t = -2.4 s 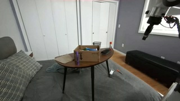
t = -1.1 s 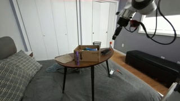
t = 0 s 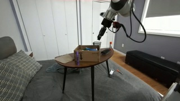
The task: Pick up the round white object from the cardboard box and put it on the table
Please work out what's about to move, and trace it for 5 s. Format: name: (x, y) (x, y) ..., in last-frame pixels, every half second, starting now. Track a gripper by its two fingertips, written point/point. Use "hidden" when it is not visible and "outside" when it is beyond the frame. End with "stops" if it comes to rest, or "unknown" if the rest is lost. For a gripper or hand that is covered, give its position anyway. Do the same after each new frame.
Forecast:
gripper: (98, 38)/(98, 40) (95, 41)/(94, 42) (87, 44)/(86, 46) (85, 47)/(84, 48) (84, 50)/(83, 51) (85, 51)/(84, 52) (85, 51)/(84, 52) (84, 52)/(84, 53) (83, 52)/(82, 53) (83, 51)/(83, 52) (88, 45)/(87, 46)

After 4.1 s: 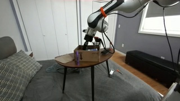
round white ball: hidden hidden hidden (100, 44) (108, 46) (113, 48) (112, 50) (110, 52) (107, 53) (105, 54) (104, 54)
gripper: (83, 52)/(82, 53) (84, 49)/(83, 50) (90, 44)/(89, 45) (101, 43)/(100, 44) (112, 44)/(110, 45) (114, 47)/(111, 49) (113, 48)/(111, 50) (111, 52)/(109, 53) (107, 53)/(105, 55) (105, 54)/(104, 56) (105, 54)/(103, 56)

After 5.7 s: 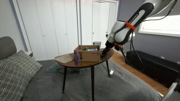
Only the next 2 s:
gripper: (105, 54)/(102, 57) (104, 54)/(102, 56) (107, 53)/(104, 55) (116, 45)/(112, 46) (122, 31)/(119, 34)

